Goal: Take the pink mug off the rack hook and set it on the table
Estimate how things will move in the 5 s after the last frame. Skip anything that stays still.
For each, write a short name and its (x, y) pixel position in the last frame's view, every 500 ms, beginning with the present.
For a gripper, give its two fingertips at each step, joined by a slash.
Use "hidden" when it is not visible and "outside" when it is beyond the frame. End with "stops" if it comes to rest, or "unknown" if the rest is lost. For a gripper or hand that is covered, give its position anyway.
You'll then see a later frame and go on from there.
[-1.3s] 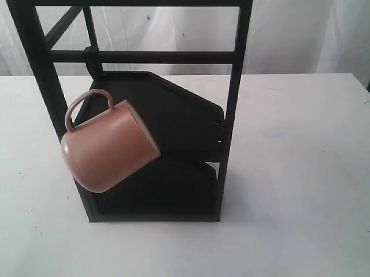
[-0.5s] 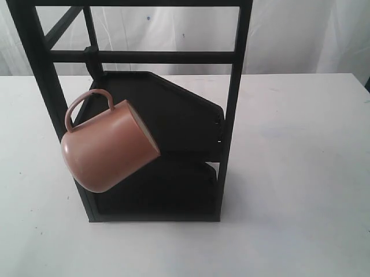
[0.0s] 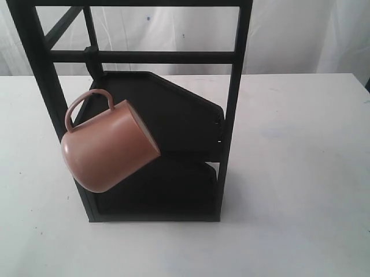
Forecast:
robot's right gripper: outside outside outside outside (255, 275)/(255, 275) (233, 263)/(233, 263) outside (147, 224)/(147, 223) (118, 177)/(150, 129) (105, 177)/(136, 135) (103, 178)/(132, 142)

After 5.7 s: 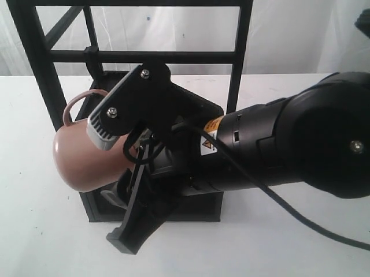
pink mug: (102, 145) (106, 139) (110, 133) (112, 129) (125, 170) (169, 253) (236, 209) (304, 164) (326, 185) (304, 172) (282, 159)
black shelf rack: (142, 117) (145, 113) (149, 110) stops
robot's right gripper: (109, 198)/(137, 162) (115, 179)/(124, 167) (117, 171)/(120, 167) (116, 167)/(120, 163) (137, 212)/(140, 206) outside (269, 249)/(269, 243) (347, 159)/(348, 155) (320, 200)/(322, 197) (278, 173)/(281, 171) (258, 157)/(261, 156)

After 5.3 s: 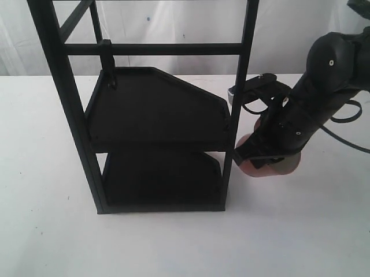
pink mug: (268, 151) (266, 160) (264, 167) stops
robot's right gripper: (257, 164)/(259, 163) (256, 171)/(258, 170) (253, 170)/(260, 167) (253, 170)/(260, 167) (251, 169)/(262, 163) (299, 110)/(312, 101) outside outside outside outside outside

